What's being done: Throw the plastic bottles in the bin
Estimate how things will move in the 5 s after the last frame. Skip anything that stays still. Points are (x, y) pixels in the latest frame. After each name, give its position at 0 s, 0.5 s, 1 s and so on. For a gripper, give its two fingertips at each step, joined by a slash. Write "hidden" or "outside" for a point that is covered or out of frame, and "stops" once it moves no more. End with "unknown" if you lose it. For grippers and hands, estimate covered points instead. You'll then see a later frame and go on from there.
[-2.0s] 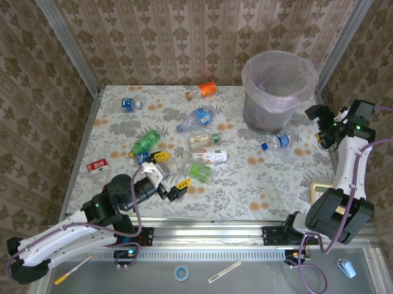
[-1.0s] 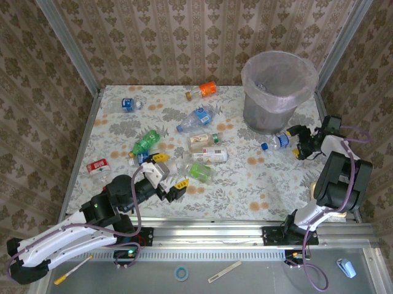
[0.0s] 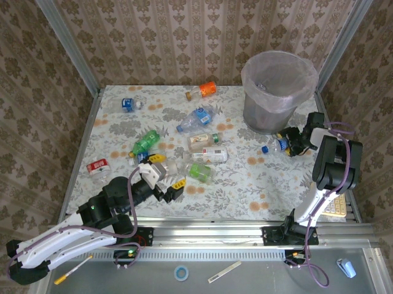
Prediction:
clear bottle with dark blue cap and label: (280, 145) (282, 148) (279, 151) (278, 148) (266, 142) (255, 143) (246, 145) (248, 143) (266, 137) (276, 127) (284, 77)
robot's right gripper: (280, 137)/(286, 149) (279, 140)/(285, 149) (278, 145)/(283, 153) (279, 140)/(284, 148) (267, 133)/(272, 139) (238, 140)/(244, 143) (232, 143)/(239, 144) (242, 135)/(250, 135) (269, 128)/(278, 130) (273, 133)/(281, 136) (287, 43)/(302, 52)

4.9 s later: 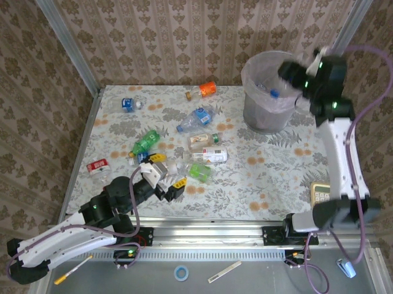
clear bottle with lime label: (196, 171) (196, 171) (196, 171) (196, 171) (196, 171) (196, 171) (196, 170) (197, 170) (201, 168) (204, 163) (207, 160)
robot's left gripper: (166, 158)/(184, 177) (170, 159)/(188, 179) (170, 157)/(189, 175) (166, 160)/(186, 175) (162, 159)/(182, 174) (161, 159)/(181, 173) (161, 159)/(181, 173) (161, 159)/(181, 173) (158, 158)/(178, 171) (172, 157)/(192, 170) (186, 152)/(201, 157)
robot's right gripper: (284, 66)/(298, 74) (276, 63)/(293, 76) (276, 73)/(294, 83) (225, 142)/(241, 142) (204, 179)/(219, 169) (202, 181)/(216, 168) (203, 181)/(214, 170) (204, 180)/(211, 173) (209, 180)/(216, 174) (213, 173)/(220, 167) (212, 172)/(219, 165)

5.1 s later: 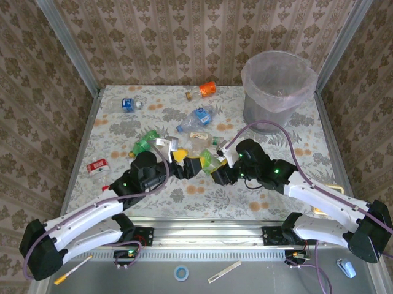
clear bottle with dark blue cap and label: hidden hidden hidden hidden hidden hidden hidden (226, 95) (226, 95) (232, 87) (232, 87)
clear bottle with lime label: (207, 160) (205, 160) (201, 152) (193, 152) (185, 153) (179, 151) (181, 141) (183, 131) (204, 54) (228, 94) (228, 94)
grey bin with plastic liner: (278, 92) (278, 92) (278, 92) (278, 92) (278, 92) (274, 92) (258, 92) (241, 92) (235, 92) stops
robot's left gripper: (188, 152)/(202, 157) (195, 151)/(206, 153) (189, 147)/(198, 148) (180, 149)/(188, 153) (175, 149)/(184, 154) (162, 144)/(172, 150) (158, 142)/(169, 147) (164, 132)/(175, 136) (191, 45)/(210, 48) (169, 55)/(190, 58) (127, 115)/(149, 124)
robot's right gripper: (212, 172)/(219, 165) (211, 173)/(217, 165) (219, 160)/(233, 151) (272, 135)/(284, 143) (306, 116)/(309, 124) (304, 91)/(308, 99) (269, 94)/(273, 100) (272, 111)/(277, 118) (274, 122)/(281, 128) (270, 125)/(279, 131) (231, 151)/(247, 152)

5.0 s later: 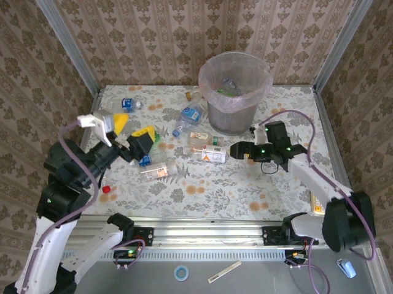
bottle with white label: (208, 153) (208, 153) (206, 156) (203, 159) (201, 158) (206, 139) (221, 94) (232, 64) (230, 90) (230, 95) (230, 95)
robot's left gripper: (127, 116)/(149, 126) (118, 143)/(140, 151) (120, 145)/(142, 152) (122, 146)/(144, 153) (130, 149)/(151, 154) (140, 149)/(158, 153) (140, 150)/(158, 154) (142, 155)/(160, 156) (133, 165)/(153, 160) (139, 179)/(158, 168) (141, 186)/(154, 169)
robot's right gripper: (231, 151)/(246, 153) (216, 152)/(231, 146) (208, 161)/(221, 152) (206, 169)/(216, 161) (207, 175)/(215, 168) (209, 164)/(217, 156) (218, 120)/(228, 113) (226, 88)/(246, 85) (239, 108)/(259, 103) (235, 131)/(254, 128) (236, 137)/(254, 135)

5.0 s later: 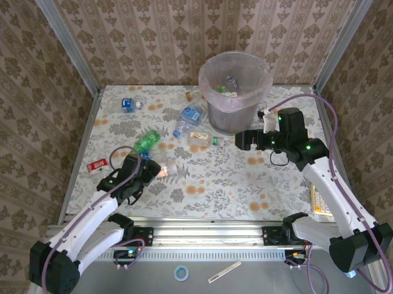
clear bottle with peach label: (158, 171) (158, 171) (158, 171) (159, 170) (158, 173) (157, 176) (158, 178) (161, 174) (169, 147) (197, 101) (227, 75)
green bottle with yellow cap: (145, 143) (145, 143) (145, 143) (145, 143) (141, 139) (137, 135) (134, 132) (131, 130) (130, 130) (130, 129) hidden
clear bottle with blue label and white cap: (148, 158) (148, 158) (148, 158) (148, 157) (147, 151) (147, 146) (146, 145) (146, 145) hidden hidden (147, 146)
robot's left gripper: (141, 186)/(154, 168) (145, 185)/(157, 166) (147, 182)/(158, 164) (148, 180)/(159, 163) (149, 178)/(158, 166) (148, 179)/(156, 169) (152, 181)/(161, 170) (155, 178)/(163, 170) (162, 155)/(170, 151) (188, 76)/(194, 74) (191, 68)/(199, 59)
robot's right gripper: (236, 137)/(254, 135) (237, 142)/(255, 139) (237, 145)/(254, 142) (237, 148)/(255, 145) (237, 148)/(255, 145) (237, 149)/(254, 146) (237, 149)/(254, 146) (237, 149)/(254, 146) stops

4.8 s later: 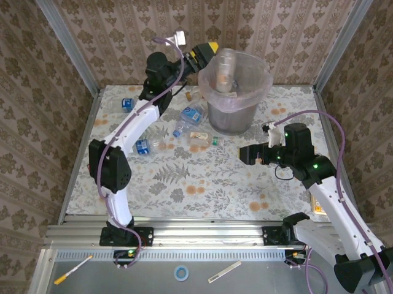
clear bottle with peach label: (225, 71) (229, 82) (230, 86) stops
green bottle with yellow cap: hidden (130, 130) (130, 130) (130, 130) (130, 128) (131, 125) (132, 122) (137, 114) (150, 109) (207, 88) (241, 75)
robot's left gripper: (207, 49)/(214, 43) (149, 71)/(163, 65) (120, 119)/(141, 112) (119, 128)/(139, 127) (121, 127)/(139, 128) (125, 132)/(140, 133) (127, 133)/(140, 134) (124, 115)/(137, 114) (142, 117)/(153, 114) (191, 63)/(206, 59) (175, 66)/(192, 58)
robot's right gripper: (240, 150)/(257, 146) (239, 150)/(256, 146) (238, 154)/(255, 150) (236, 158)/(253, 154) (233, 172)/(249, 168) stops

